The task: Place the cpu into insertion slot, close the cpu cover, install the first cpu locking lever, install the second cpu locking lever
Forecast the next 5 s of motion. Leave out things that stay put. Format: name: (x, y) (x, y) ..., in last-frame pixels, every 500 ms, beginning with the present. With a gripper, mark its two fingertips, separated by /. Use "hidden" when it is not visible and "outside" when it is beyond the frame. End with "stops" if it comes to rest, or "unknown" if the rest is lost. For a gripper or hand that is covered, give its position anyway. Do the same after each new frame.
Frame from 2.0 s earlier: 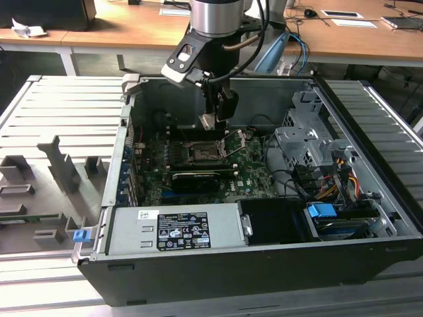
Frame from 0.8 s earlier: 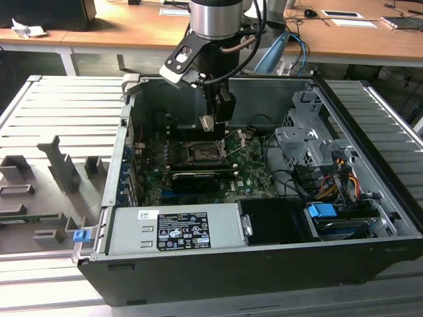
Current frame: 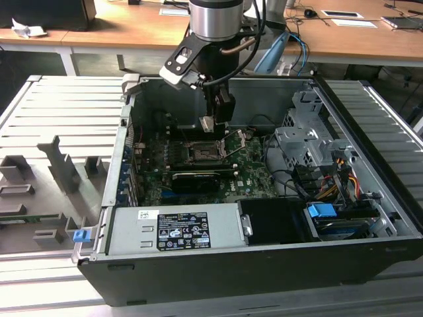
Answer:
silver CPU chip: (209, 124) (209, 124) (209, 125) (209, 125) (208, 127) (208, 129) (208, 131) (208, 134) (208, 136) stops
gripper: (218, 133)/(212, 119) (218, 133)/(212, 119) (218, 134)/(212, 119) (218, 134)/(212, 120) (218, 135)/(212, 121) (217, 138)/(212, 123) (217, 141)/(212, 126) (215, 145)/(212, 131) stops

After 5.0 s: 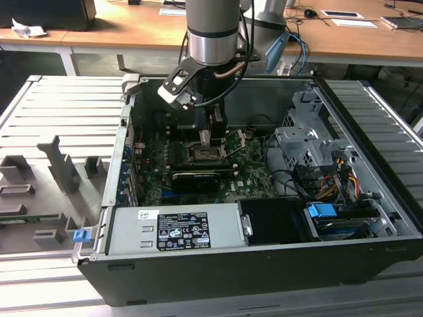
silver CPU chip: (208, 137) (207, 139) (207, 140) (207, 141) (205, 142) (204, 143) (203, 143) (201, 144) (201, 147) (202, 149) (203, 150)
gripper: (215, 147)/(212, 132) (215, 148)/(211, 134) (214, 149)/(211, 134) (213, 151)/(210, 136) (213, 152)/(210, 137) (210, 152)/(207, 138) (208, 152)/(206, 138) (207, 153)/(205, 139) (205, 156)/(203, 142) stops

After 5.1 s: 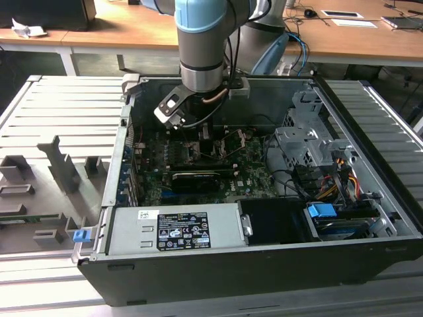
gripper: (205, 159)/(204, 145) (206, 158)/(204, 145) (206, 160)/(204, 146) (206, 159)/(204, 146) (206, 160)/(205, 146) (206, 160)/(205, 147) (206, 161)/(205, 145) (207, 160)/(205, 145) (207, 157)/(205, 144) (206, 152)/(206, 148) (206, 149)/(206, 149)

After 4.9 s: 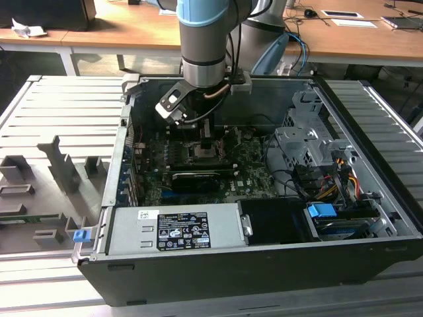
gripper: (206, 149)/(206, 149) (206, 149)/(206, 148) (207, 148)/(207, 148) (207, 147)/(207, 147) (207, 142)/(207, 142) (208, 139)/(208, 139) stops

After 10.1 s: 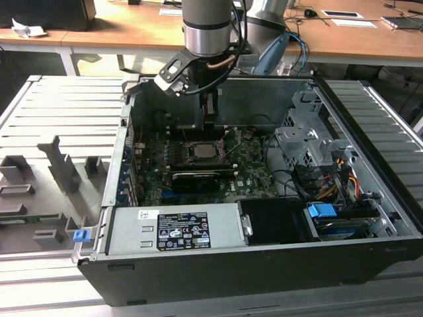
gripper: (208, 131)/(208, 131) (208, 131)/(208, 130) (208, 130)/(208, 130) (208, 130)/(208, 130) (208, 130)/(208, 130) (208, 129)/(208, 129) (208, 129)/(208, 128) (208, 128)/(208, 128) (209, 126)/(209, 126) (213, 126)/(213, 125) (218, 125)/(218, 125)

